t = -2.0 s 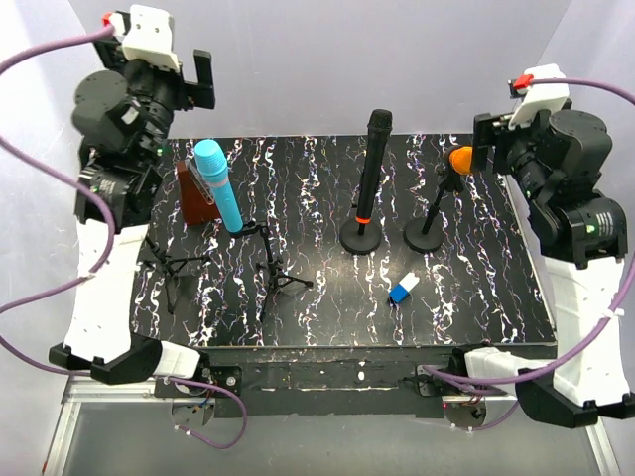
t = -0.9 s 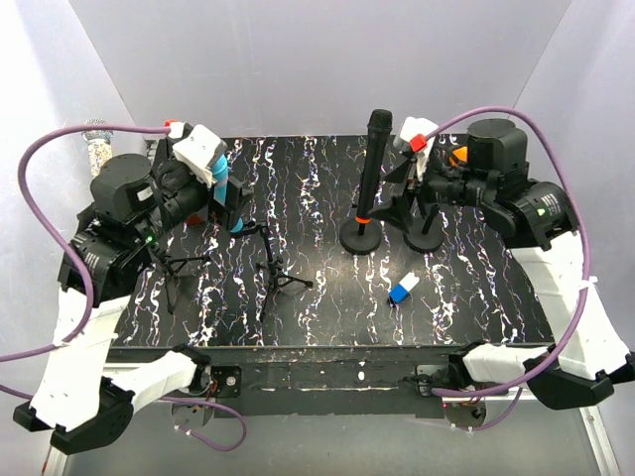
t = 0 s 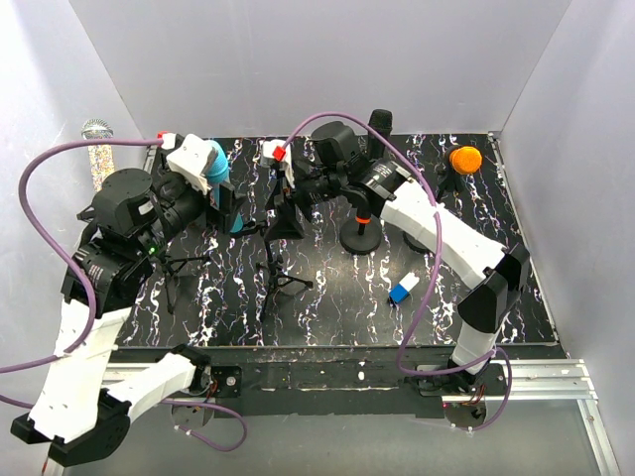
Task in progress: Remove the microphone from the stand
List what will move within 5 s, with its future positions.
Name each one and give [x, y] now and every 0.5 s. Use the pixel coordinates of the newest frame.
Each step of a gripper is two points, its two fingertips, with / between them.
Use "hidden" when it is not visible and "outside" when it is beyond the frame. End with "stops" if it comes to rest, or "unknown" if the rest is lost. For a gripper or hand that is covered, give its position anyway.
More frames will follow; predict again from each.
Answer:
blue microphone: [220, 185] [223, 183] [237, 151] [249, 126] [254, 94] [240, 95] [252, 108] [270, 99] [380, 61] [527, 94] [499, 243]
black tripod microphone stand: [272, 266] [271, 265] [280, 233] [290, 220] stops
robot's left gripper: [212, 175]/[244, 193] [227, 183]/[241, 191] [241, 151]/[255, 157] [251, 133]/[264, 138] [258, 84]/[271, 89] [250, 97]/[263, 102] [264, 110]/[275, 114] [259, 106]/[282, 115] [250, 108]/[282, 135] [244, 109]/[280, 129] [235, 110]/[273, 129]
robot's right gripper: [262, 237]/[263, 210] [255, 235]/[254, 222] [264, 200]/[268, 188] [273, 184]/[278, 173] [276, 178]/[281, 167] [274, 169]/[284, 144] [256, 148]/[265, 124] [254, 145]/[258, 136] [357, 69]/[367, 59] [529, 119]/[547, 118] [487, 283]/[500, 283]

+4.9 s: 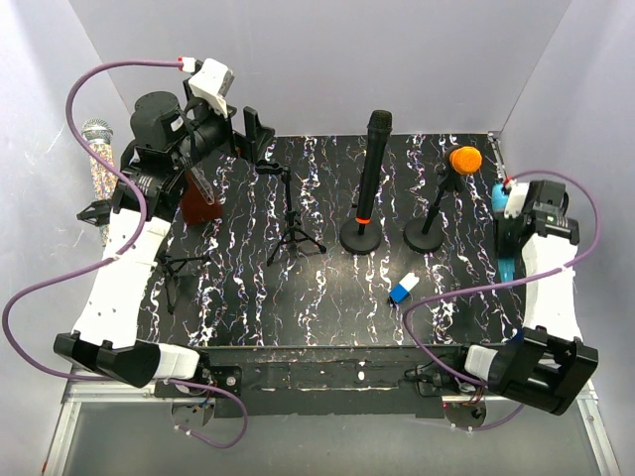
blue microphone: [503, 232] [487, 273] [478, 286] stops
black tripod microphone stand: [291, 216] [291, 216] [291, 216] [291, 216] [291, 216] [291, 216] [291, 216] [291, 216] [278, 218] [279, 238] [270, 255]
black microphone with orange ring: [372, 167] [372, 167] [367, 195] stops
robot's left gripper: [236, 110]/[274, 129] [233, 109]/[272, 128] [236, 125]/[272, 143] [238, 128]/[274, 146] [249, 148]/[280, 172] [255, 155]/[280, 186] [275, 154]/[285, 184] [276, 164]/[279, 179] [264, 172]/[268, 186] [257, 177]/[264, 192] [256, 209]/[261, 224]
robot's right gripper: [495, 255]/[508, 255] [479, 300]/[491, 299] [477, 303]/[494, 301] [476, 303]/[499, 301] [484, 273]/[513, 273] [491, 145]/[527, 123] [359, 162]/[370, 144] [323, 189]/[330, 170] [308, 204]/[313, 186] [296, 229]/[296, 211] [300, 258]/[296, 240]

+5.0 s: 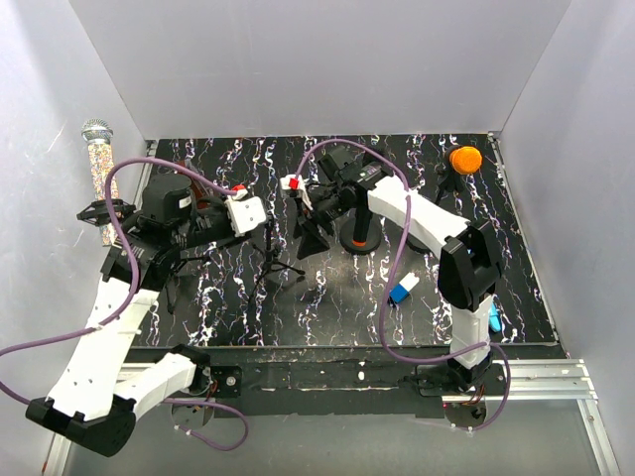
black tripod microphone stand: [269, 256] [266, 255] [262, 255] [261, 255] [261, 255] [271, 257] [288, 254] [295, 248] [298, 246] [299, 246] [297, 254]
robot's left gripper: [254, 208]/[260, 223] [254, 206]/[259, 221] [253, 203]/[259, 218] [253, 201]/[259, 216] [251, 202]/[258, 217] [245, 202]/[253, 216] [249, 189]/[260, 199] [252, 187]/[262, 197] [256, 188]/[266, 198] [256, 189]/[265, 199] [260, 195]/[267, 207]
robot's right gripper: [296, 257]/[292, 238] [278, 254]/[274, 236] [274, 253]/[273, 243] [270, 254]/[269, 244] [267, 256]/[266, 247] [270, 253]/[270, 249] [293, 250]/[293, 244] [301, 244]/[300, 227] [303, 241]/[303, 231] [319, 274]/[319, 268] [321, 263]/[320, 256]

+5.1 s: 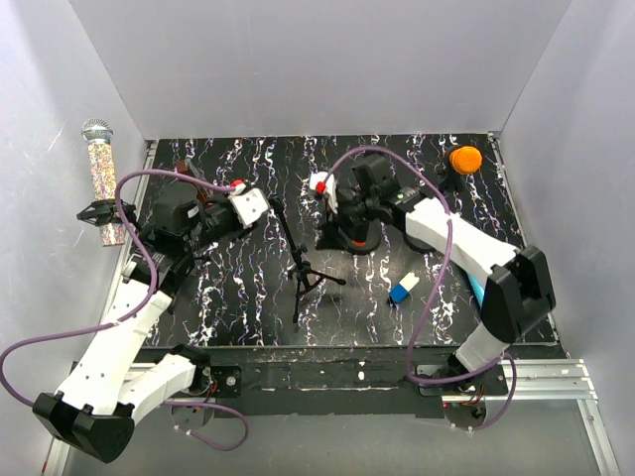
robot's right gripper: [315, 247]/[317, 230] [300, 246]/[297, 225] [301, 256]/[297, 239] [299, 257]/[297, 252] [292, 246]/[291, 238] [302, 229]/[300, 202] [299, 251]/[298, 234] [297, 247]/[297, 233] [304, 255]/[304, 240] [295, 247]/[296, 232] [304, 256]/[305, 243]

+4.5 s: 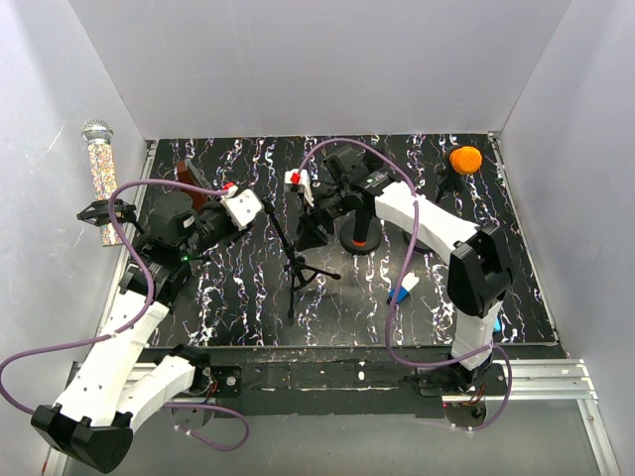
black tripod microphone stand: [294, 254] [298, 249] [300, 240] [282, 207] [291, 201] [291, 213] [291, 214] [291, 214] [291, 214] [287, 215] [283, 197]
robot's left gripper: [250, 201]/[258, 212] [254, 198]/[262, 209] [271, 170]/[277, 181] [267, 142]/[272, 153] [269, 132]/[273, 139] [276, 159]/[288, 191] [278, 167]/[303, 196] [272, 174]/[300, 195] [285, 183]/[302, 199] [286, 190]/[294, 197] [281, 171]/[290, 178]
robot's right gripper: [295, 248]/[296, 234] [304, 255]/[305, 241] [309, 206]/[311, 181] [314, 199]/[320, 175] [314, 194]/[322, 170] [316, 191]/[324, 166] [320, 195]/[329, 171] [333, 200]/[343, 175] [336, 198]/[346, 173] stops

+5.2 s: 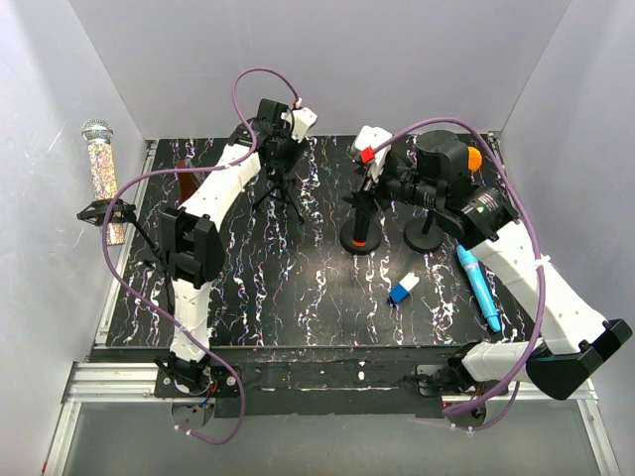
black microphone with orange ring: [367, 195] [367, 195] [367, 195] [364, 197] [342, 218] [334, 229] [334, 228] [333, 227] [335, 227] [346, 211] [352, 169]
black round-base microphone stand: [360, 230] [360, 230] [360, 230] [359, 229] [334, 251] [324, 260] [323, 261] [323, 261] [324, 261] [324, 265] [324, 267]
robot's left gripper: [275, 157]/[288, 167] [290, 142]/[316, 161] [297, 135]/[324, 155] [291, 147]/[317, 168] [306, 162]/[323, 189] [304, 212]/[310, 242] [314, 215]/[321, 243] [318, 222]/[324, 242] [327, 230]/[329, 237] stops
robot's right gripper: [341, 195]/[353, 171] [366, 169]/[389, 150] [361, 179]/[388, 169] [358, 184]/[370, 181] [328, 218]/[332, 209] [328, 229]/[329, 218] [320, 227]/[328, 206] [316, 226]/[324, 214] [318, 225]/[324, 214] [339, 214]/[345, 205] [348, 178]/[354, 167]

